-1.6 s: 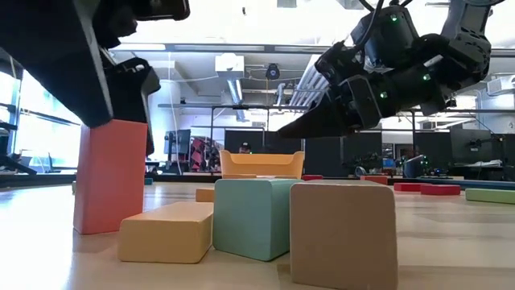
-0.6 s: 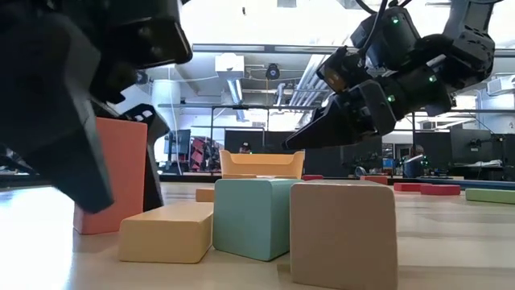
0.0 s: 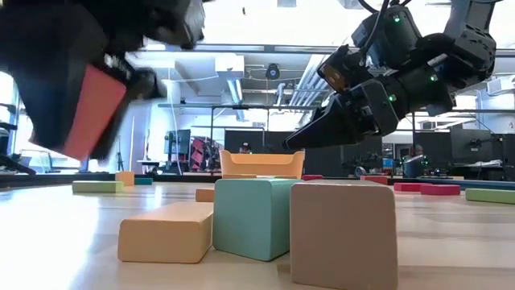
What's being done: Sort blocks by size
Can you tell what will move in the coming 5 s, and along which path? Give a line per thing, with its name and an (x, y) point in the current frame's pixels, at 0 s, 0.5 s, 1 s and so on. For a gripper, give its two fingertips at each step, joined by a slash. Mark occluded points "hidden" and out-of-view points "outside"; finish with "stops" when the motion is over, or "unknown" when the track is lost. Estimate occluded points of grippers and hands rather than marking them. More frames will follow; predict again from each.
pink plastic bin: hidden hidden hidden (15, 150) (60, 167) (43, 167) (43, 166) (36, 165) (23, 166) (20, 165) (16, 164)
robot's left gripper: (86, 160)/(56, 152) outside outside (52, 145)/(32, 131) (120, 175)/(108, 171) (90, 139)/(98, 139) (107, 129)/(119, 128) (80, 149)/(86, 151) (56, 137)/(62, 139) (44, 124)/(51, 127) (9, 131)/(10, 131)
robot's right gripper: (286, 146)/(282, 147) (284, 140)/(279, 142) (283, 140)/(279, 142) (279, 113)/(276, 115) (287, 70)/(284, 78) (287, 74)/(285, 82) (289, 78)/(285, 85) stops

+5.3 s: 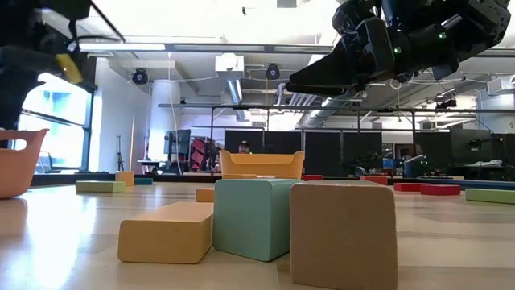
small red block: (373, 180) (373, 180) (373, 180) (373, 180) (373, 180) (372, 180) (365, 180) (357, 176) (337, 178) (331, 179) (327, 179)
robot's left gripper: (4, 126)/(5, 126) (154, 84)/(154, 84) (232, 89)/(232, 89) (242, 102)/(242, 102) (243, 101)/(243, 101) (242, 104)/(245, 100) (242, 102)/(245, 96) (242, 101)/(244, 95) (243, 100)/(244, 96) (246, 93)/(245, 91) (246, 93)/(245, 91)
robot's right gripper: (289, 81)/(286, 88) (287, 77)/(285, 86) (284, 83)/(289, 92) (286, 99)/(295, 110) (358, 139)/(360, 143) (368, 177)/(369, 173) (369, 177)/(365, 176) (357, 174)/(353, 170) (347, 196)/(346, 193) (347, 197)/(346, 194) (325, 206)/(321, 201)

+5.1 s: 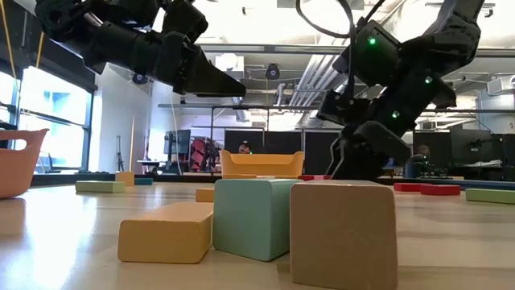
small red block: (326, 179) (313, 145) (276, 84) (278, 93) (279, 97) (273, 102) (253, 110) (250, 126) hidden hidden hidden
flat red block: (311, 178) (311, 178) (311, 178) (311, 178) (311, 178) (311, 178) (311, 178) (311, 178) (311, 178) (315, 178) (326, 178)
robot's left gripper: (246, 93)/(245, 91) (251, 72)/(245, 70) (258, 55)/(246, 67) (287, 60)/(279, 89) (299, 97)/(290, 126) (296, 106)/(293, 115) (257, 112)/(258, 119) (248, 152)/(250, 152) (252, 158)/(256, 159) (259, 139)/(262, 135) (261, 94)/(263, 91)
robot's right gripper: (322, 204)/(319, 200) (304, 152)/(302, 154) (268, 85)/(266, 92) (269, 94)/(267, 102) (272, 99)/(270, 108) (273, 98)/(272, 113) (325, 119)/(333, 126) (327, 119)/(334, 124) (320, 135)/(328, 139) (299, 158)/(305, 157) (311, 176)/(317, 175)

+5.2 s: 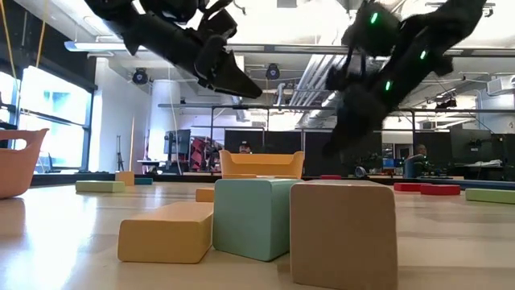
flat red block: (331, 178) (325, 178) (304, 179) hidden hidden (255, 163) (165, 124) (93, 93) hidden hidden hidden
robot's left gripper: (258, 96)/(261, 95) (262, 107)/(265, 104) (263, 115)/(266, 115) (279, 151)/(283, 148) (288, 179)/(296, 180) (280, 188)/(283, 189) (227, 139)/(225, 140) (20, 81)/(14, 76) outside outside (63, 86)/(66, 78)
robot's right gripper: (321, 154)/(325, 155) (349, 172)/(357, 172) (306, 159)/(316, 160) (310, 156)/(321, 155) (315, 157)/(325, 156) (318, 126)/(328, 127) (305, 118)/(316, 120) (274, 90)/(280, 95) (270, 86)/(275, 92) (271, 87)/(274, 93) (276, 103)/(279, 106)

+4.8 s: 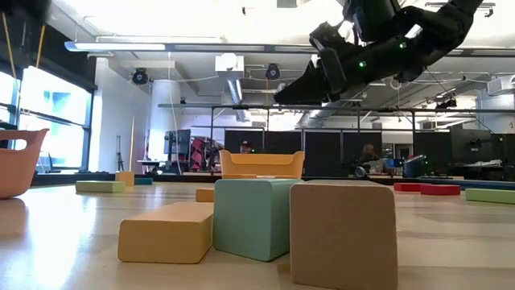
flat green block: (492, 196) (492, 196) (492, 196) (492, 196) (494, 194) (458, 193) (428, 193) stops
robot's left gripper: outside (146, 95)/(150, 89) (245, 96)/(251, 92) (250, 114)/(255, 112) (253, 114)/(257, 111) (254, 111)/(258, 108) stops
robot's right gripper: (274, 99)/(278, 103) (286, 103)/(287, 106) (337, 121)/(338, 124) (463, 166)/(474, 169) (481, 193)/(499, 193) (467, 197)/(484, 199) (456, 207)/(462, 205) (470, 194)/(469, 193) (440, 176)/(435, 176) (408, 176)/(401, 175) (430, 192)/(416, 187)

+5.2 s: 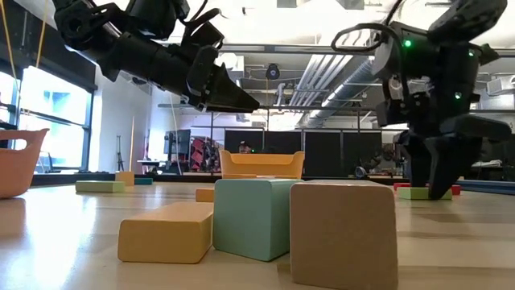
flat green block: (425, 193) (413, 183) hidden hidden hidden hidden hidden hidden hidden hidden hidden
robot's left gripper: (254, 110)/(258, 107) (255, 109)/(258, 107) (254, 110)/(258, 107) (255, 108)/(259, 105) (255, 108)/(259, 106) (255, 108)/(259, 106) (255, 108)/(259, 105) (255, 107)/(259, 104) (262, 95)/(261, 93) (243, 82)/(236, 86) (228, 56)/(226, 41)
robot's right gripper: (431, 200)/(415, 195) (410, 187)/(407, 187) outside outside outside outside outside (482, 60)/(490, 79) (362, 105)/(358, 122) (337, 115)/(337, 124) (356, 122)/(348, 131)

